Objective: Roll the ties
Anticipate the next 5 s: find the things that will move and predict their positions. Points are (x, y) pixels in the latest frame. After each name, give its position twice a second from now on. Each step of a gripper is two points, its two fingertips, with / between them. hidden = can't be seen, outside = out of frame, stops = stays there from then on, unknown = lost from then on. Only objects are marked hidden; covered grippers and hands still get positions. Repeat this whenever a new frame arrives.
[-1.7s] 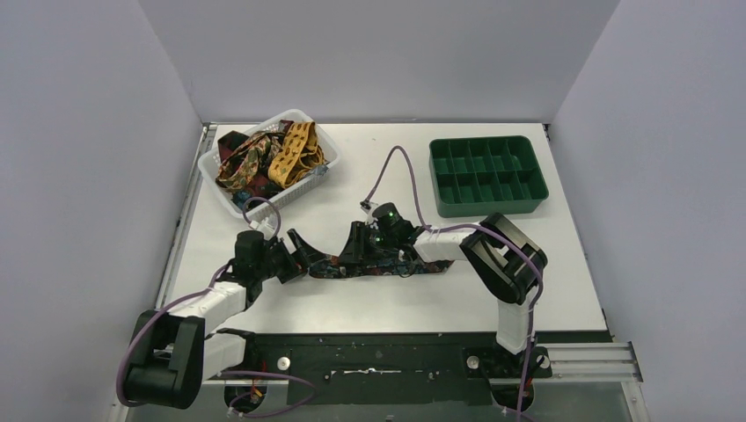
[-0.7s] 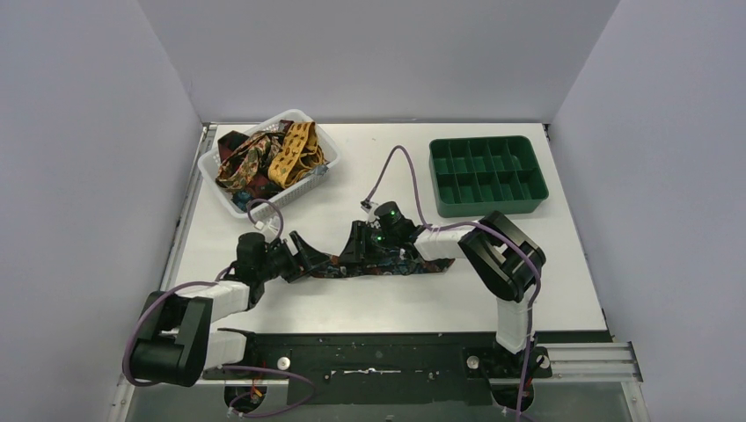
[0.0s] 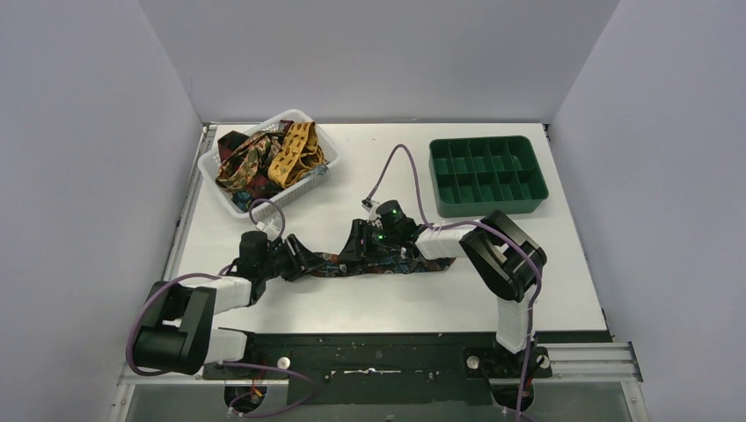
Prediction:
robot's left gripper: (316, 265)/(324, 261) (312, 265)/(320, 260) (306, 263)/(315, 257) (302, 257)/(312, 253) (296, 254)/(307, 253) (299, 257)/(311, 258) (311, 260)/(331, 265) (334, 263)/(356, 269) (334, 245)/(361, 250) (295, 256)/(322, 247) (301, 263)/(324, 252)
robot's right gripper: (339, 258)/(349, 259) (355, 238)/(370, 237) (370, 253)/(383, 250) (365, 258)/(378, 256) (359, 264)/(371, 263) (370, 243)/(383, 246) (381, 238)/(395, 243) (381, 239)/(395, 244) (377, 240)/(391, 245) (351, 251)/(367, 253) (344, 261)/(360, 262)

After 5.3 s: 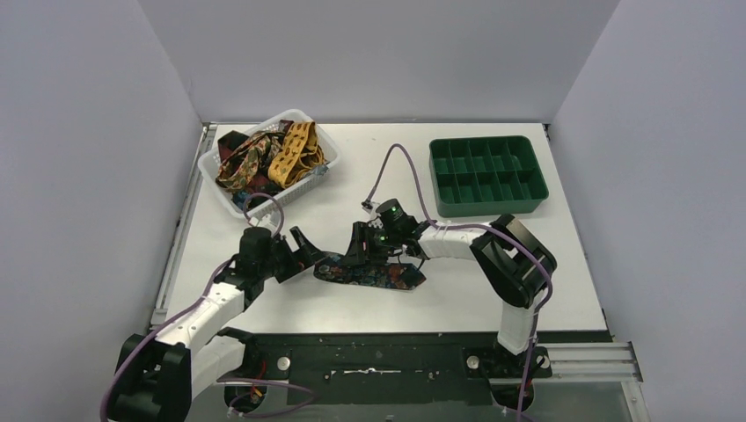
dark floral tie: (368, 274) (368, 274) (368, 273) (367, 273) (367, 273) (362, 269) (354, 263) (354, 259) (356, 254) (360, 249) (361, 245)
robot's left gripper: (303, 266)/(324, 254) (312, 272)/(331, 263) (323, 269)/(336, 262) (322, 270)/(336, 263) (324, 271)/(334, 266) (319, 267)/(327, 264) (306, 259)/(318, 257) (299, 258)/(311, 258) (313, 253)/(325, 254) (331, 247)/(352, 250) (343, 239)/(370, 239)
robot's right gripper: (343, 263)/(356, 264) (345, 265)/(355, 265) (344, 265)/(356, 266) (346, 261)/(356, 262) (348, 268)/(357, 268) (354, 251)/(369, 254) (366, 243)/(382, 246) (370, 246)/(386, 249) (375, 244)/(392, 248) (385, 247)/(402, 252) (390, 239)/(407, 245)

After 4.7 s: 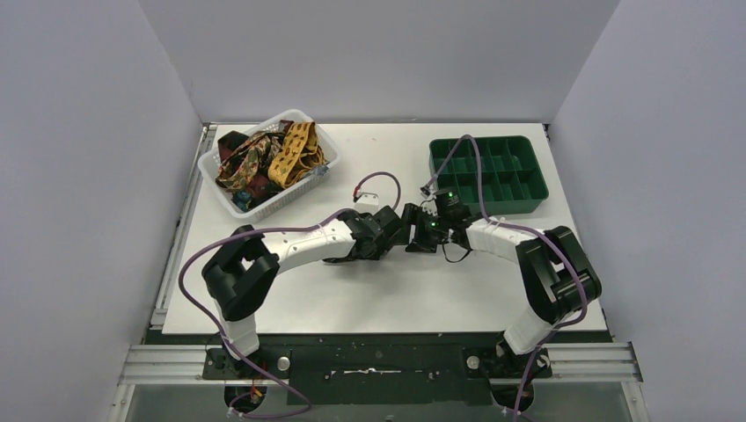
dark floral tie: (361, 247) (361, 243) (361, 241) (361, 240) (361, 241) (361, 248) (359, 267) stops
robot's left gripper: (338, 247)/(362, 250) (345, 234)/(372, 232) (300, 245)/(328, 235) (282, 258)/(307, 243) (283, 259)/(308, 244) (283, 260)/(309, 246) (285, 263)/(311, 249) (287, 264)/(312, 250) (294, 262)/(320, 249) (307, 261)/(332, 249) (313, 264)/(337, 255)
robot's right gripper: (388, 242)/(405, 248) (386, 235)/(405, 240) (354, 242)/(372, 214) (344, 248)/(352, 216) (345, 259)/(349, 228) (347, 254)/(349, 234) (344, 279)/(347, 259) (343, 275)/(352, 242) (358, 244)/(384, 232) (356, 262)/(372, 262) (356, 263)/(372, 263)

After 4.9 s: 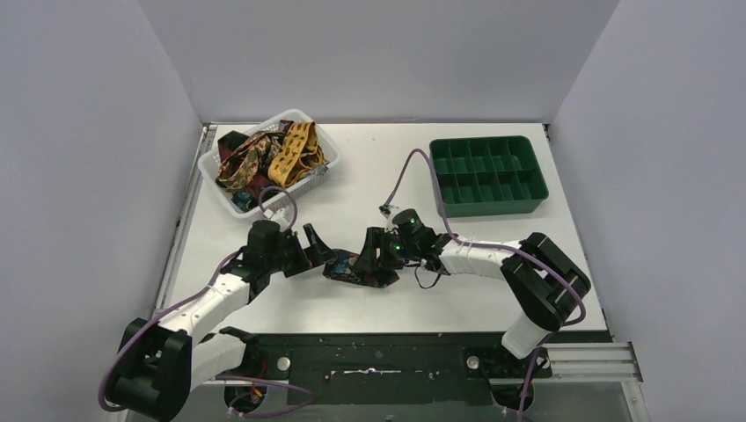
dark floral tie: (360, 269) (359, 267) (357, 265) (351, 259) (346, 256) (342, 254) (340, 257) (336, 263) (335, 266) (340, 270) (346, 270)
robot's left gripper: (312, 263)/(336, 254) (319, 264)/(342, 256) (329, 265)/(347, 259) (329, 261)/(340, 257) (324, 255)/(338, 253) (319, 254)/(334, 252) (317, 249)/(333, 250) (313, 250)/(330, 255) (314, 253)/(331, 260) (317, 256)/(334, 264) (332, 264)/(348, 275)
robot's right gripper: (355, 265)/(372, 265) (358, 264)/(374, 265) (358, 263)/(373, 265) (355, 262)/(372, 264) (368, 247)/(380, 246) (370, 254)/(376, 251) (362, 264)/(366, 263) (369, 266)/(375, 266) (370, 265)/(376, 265) (383, 253)/(391, 254) (404, 237)/(413, 239)

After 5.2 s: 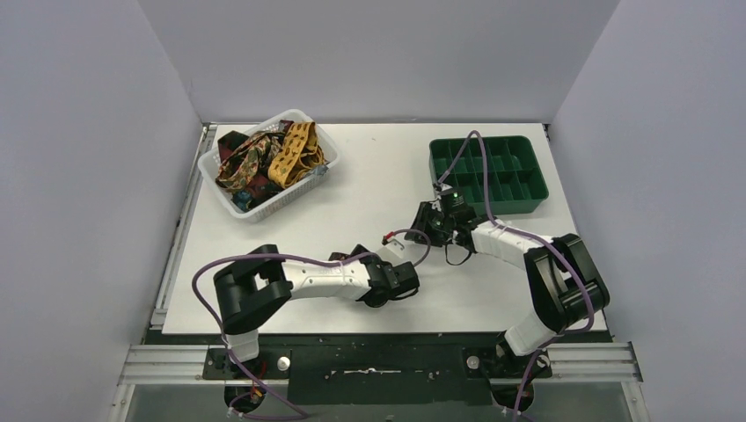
robot's left gripper: (340, 270)/(357, 282) (350, 263)/(378, 277) (308, 259)/(340, 256) (316, 269)/(340, 259) (323, 271)/(343, 261) (331, 275)/(347, 267) (334, 274)/(348, 266) (334, 275)/(346, 267) (336, 276)/(341, 272) stops
robot's right gripper: (407, 237)/(416, 240) (404, 234)/(420, 239) (377, 235)/(395, 236) (352, 263)/(368, 259) (351, 268)/(365, 264) (351, 273)/(361, 270) (352, 274)/(360, 273) (351, 276)/(357, 275) (351, 275)/(356, 275) (350, 273)/(359, 272) (354, 262)/(364, 252)

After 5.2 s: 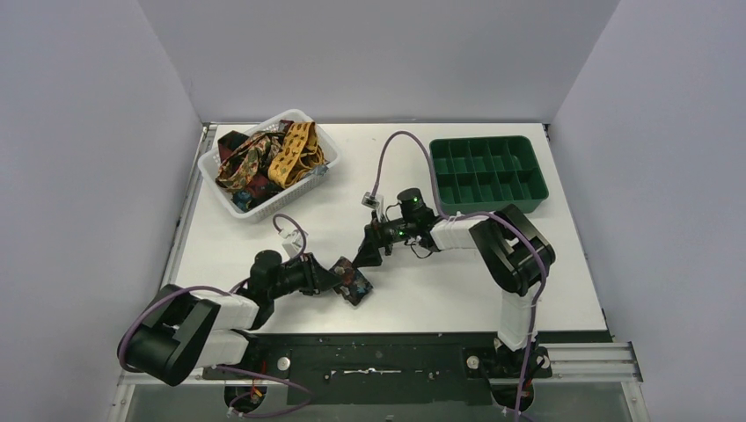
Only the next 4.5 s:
robot's left gripper: (338, 278)/(341, 278) (339, 279)/(342, 280) (339, 281)/(343, 281) (341, 279)/(342, 279) (338, 280)/(349, 279) (331, 273)/(345, 269) (322, 280)/(329, 277) (322, 285)/(327, 282) (336, 281)/(340, 279) (333, 279)/(338, 277)
robot's right gripper: (351, 265)/(358, 250) (345, 270)/(342, 250) (350, 282)/(344, 272) (346, 263)/(348, 239) (361, 246)/(378, 226) (379, 267)/(391, 264) (375, 272)/(382, 270) (371, 270)/(378, 269) (361, 275)/(367, 273) (367, 264)/(378, 263)

